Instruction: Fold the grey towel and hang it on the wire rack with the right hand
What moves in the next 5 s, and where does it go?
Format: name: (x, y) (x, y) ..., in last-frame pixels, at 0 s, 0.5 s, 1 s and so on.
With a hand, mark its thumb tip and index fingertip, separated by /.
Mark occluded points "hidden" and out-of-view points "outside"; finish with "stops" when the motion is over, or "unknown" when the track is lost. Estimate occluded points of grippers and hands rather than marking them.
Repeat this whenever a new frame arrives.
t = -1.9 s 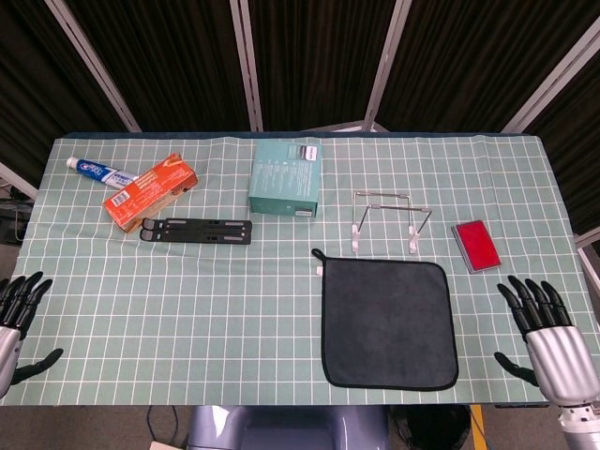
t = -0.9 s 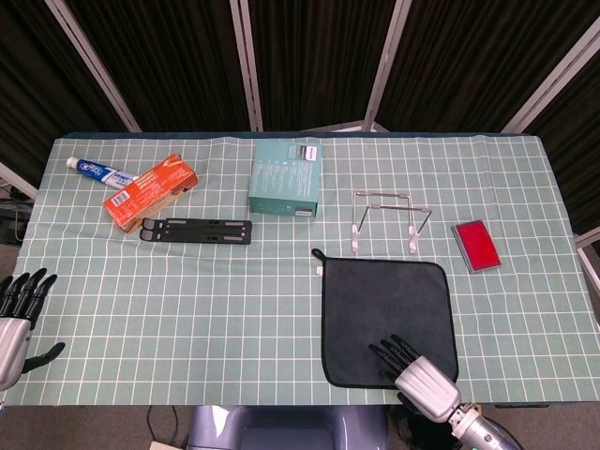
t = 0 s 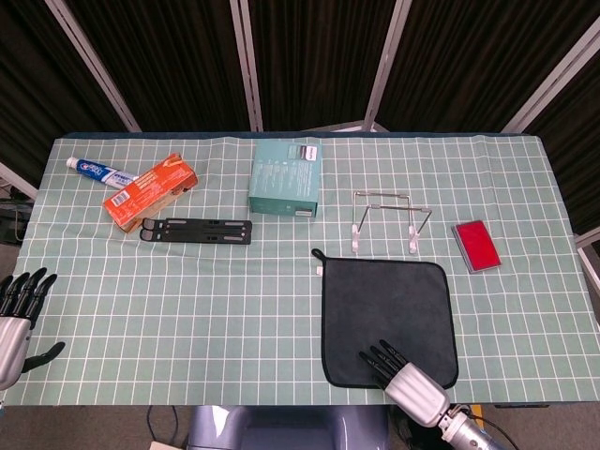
grey and blue towel: (388, 323) (388, 323) (388, 323) (388, 323) (388, 322) (387, 318) (386, 311) (385, 302) (385, 294) (385, 290) (386, 287)
right hand: (385, 394)/(372, 377) (384, 392)/(371, 376) (384, 384)/(372, 370) (383, 380)/(374, 369) (382, 378)/(377, 370) (379, 363)/(375, 354) (376, 329)/(371, 319) (378, 289)/(372, 280) (381, 267)/(375, 259) (382, 257)/(378, 248) (382, 253)/(378, 243)

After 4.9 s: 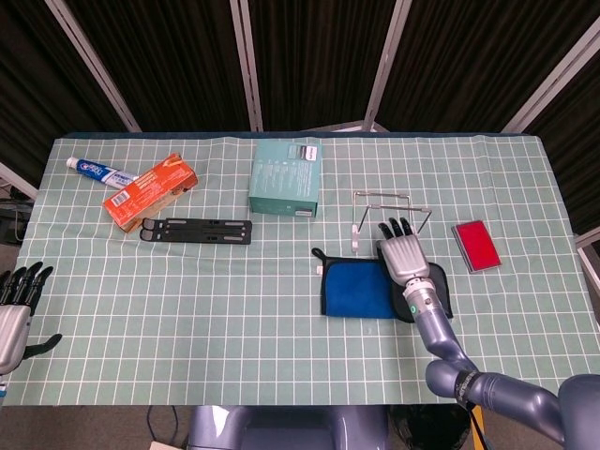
right hand: (382, 252)/(377, 243) (386, 255)/(383, 245) (387, 280)/(367, 231) (407, 328)/(388, 290) (412, 321)/(398, 299) (410, 312)/(398, 296) (427, 289)/(418, 269) (432, 285)/(424, 228) (375, 297)/(343, 258) (327, 294)/(314, 274) (324, 297)/(310, 281)

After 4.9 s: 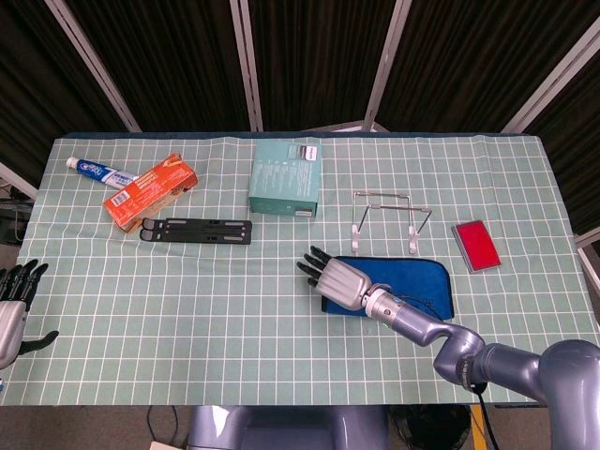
grey and blue towel: (387, 288) (387, 288) (387, 288) (387, 288) (387, 288) (388, 288) (389, 288) (387, 287) (381, 274) (380, 243) (393, 227)
left hand: (57, 332)/(47, 264) (57, 332)/(48, 264) (58, 332)/(49, 265) (57, 332)/(47, 265) (58, 332)/(48, 265) (58, 332)/(49, 265) (58, 333)/(50, 265) (59, 333)/(50, 265) (58, 333)/(48, 265) (53, 332)/(39, 262) (49, 333)/(33, 262)
right hand: (324, 297)/(308, 280) (324, 297)/(314, 282) (324, 296)/(313, 281) (324, 296)/(313, 280) (325, 296)/(315, 281) (326, 296)/(318, 282) (329, 297)/(323, 283) (331, 291)/(326, 276) (342, 266)/(344, 245) (367, 230)/(378, 203) (387, 214)/(404, 188)

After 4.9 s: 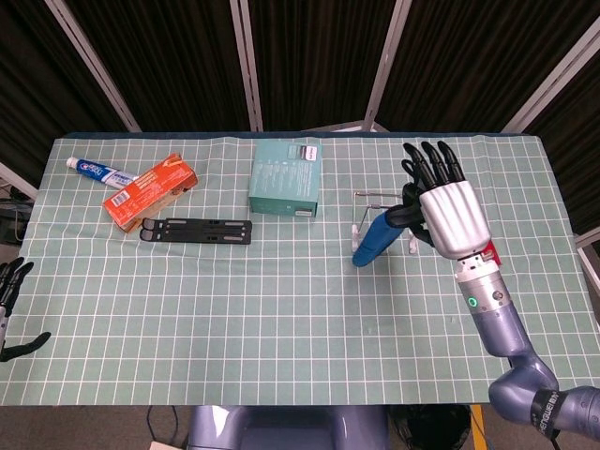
grey and blue towel: (394, 228) (391, 226) (391, 217) (397, 211) (409, 223) (407, 224) (400, 212) (395, 206) (393, 202) (392, 201) (389, 216)
right hand: (387, 216)/(404, 188) (386, 210)/(405, 185) (389, 188)/(409, 168) (398, 179)/(420, 160) (410, 197)/(434, 176) (406, 191)/(429, 173) (393, 170)/(416, 154) (386, 161)/(407, 146) (380, 154)/(401, 141) (378, 153)/(398, 140) (388, 162)/(396, 122)

